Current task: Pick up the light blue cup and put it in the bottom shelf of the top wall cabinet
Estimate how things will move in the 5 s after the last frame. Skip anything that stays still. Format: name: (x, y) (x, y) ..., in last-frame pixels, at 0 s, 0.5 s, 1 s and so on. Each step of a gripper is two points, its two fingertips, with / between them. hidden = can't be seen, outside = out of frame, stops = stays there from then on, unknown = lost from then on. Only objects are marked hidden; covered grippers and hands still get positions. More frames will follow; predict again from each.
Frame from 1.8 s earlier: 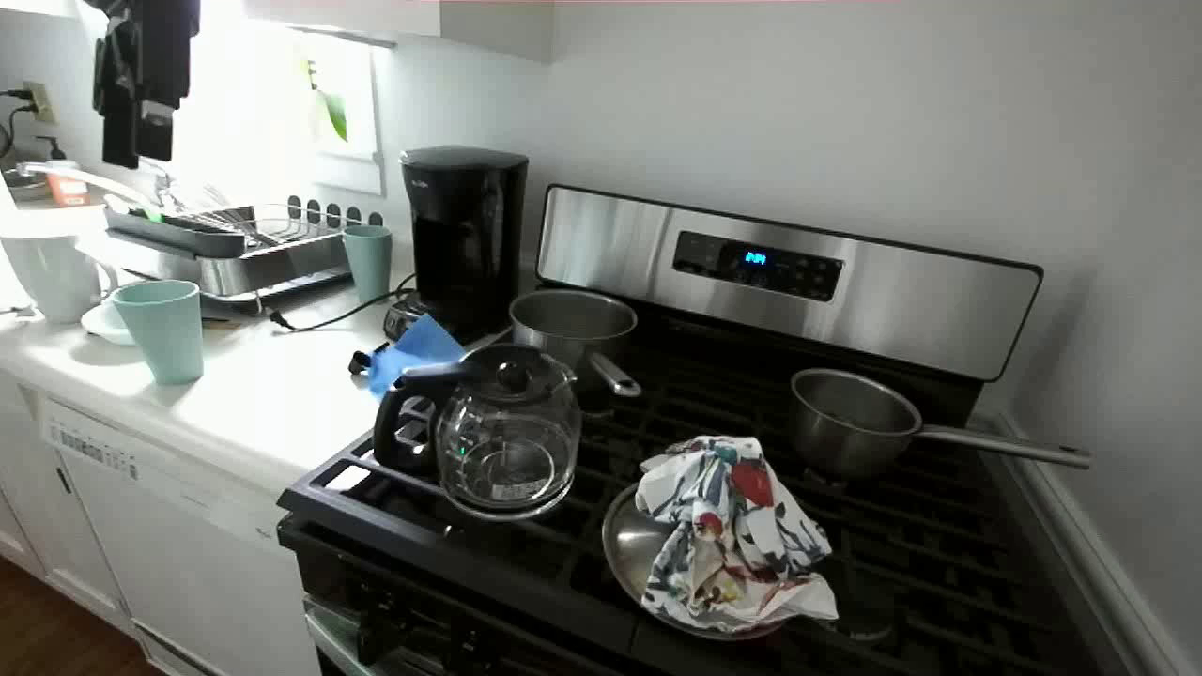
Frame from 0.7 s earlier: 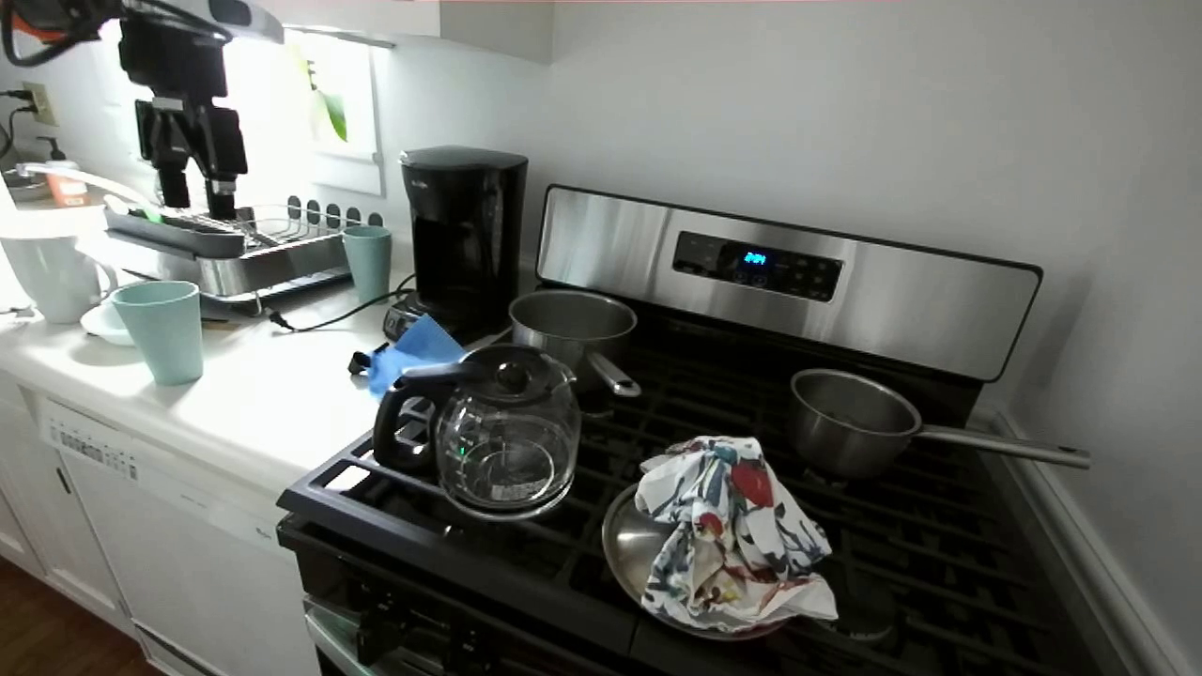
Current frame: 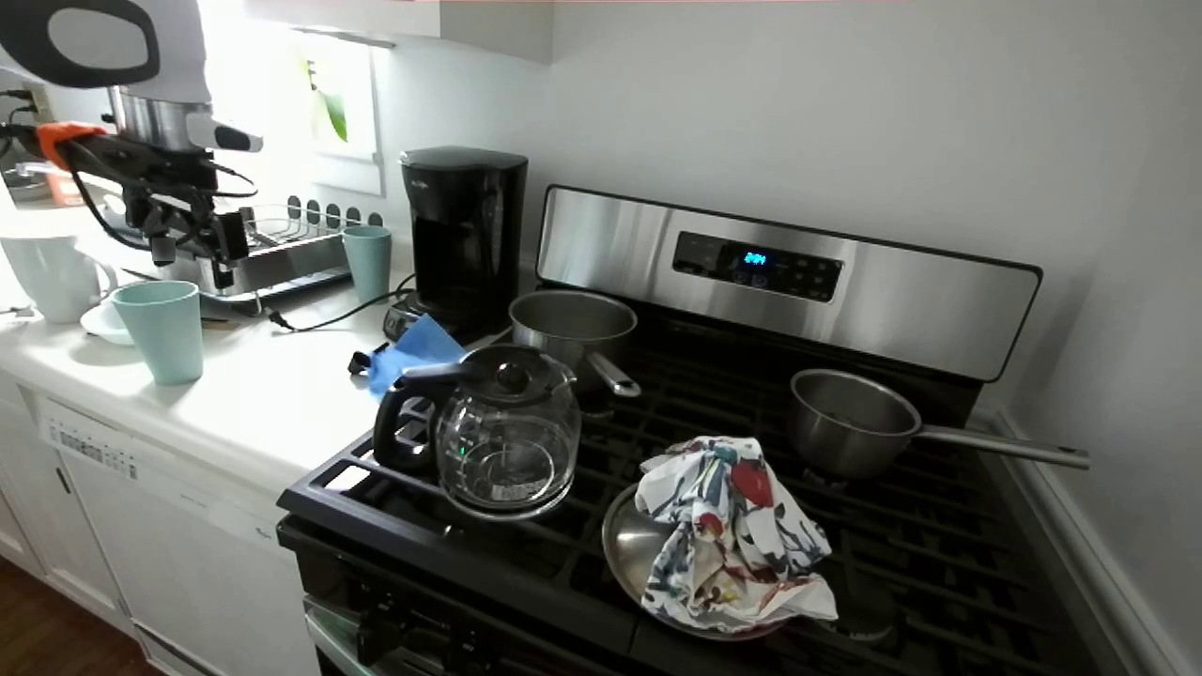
light blue cup: (162, 332) (162, 332) (162, 334) (184, 336) (170, 282) (157, 199) (159, 185) (192, 108) (233, 32) (274, 3) hidden
gripper: (223, 287)/(168, 267) (227, 327)/(169, 310) (212, 337)/(187, 329) (217, 329)/(214, 328) (206, 300)/(203, 299) (185, 183)/(182, 182) (185, 170)/(183, 169) (218, 93)/(215, 92) outside outside outside

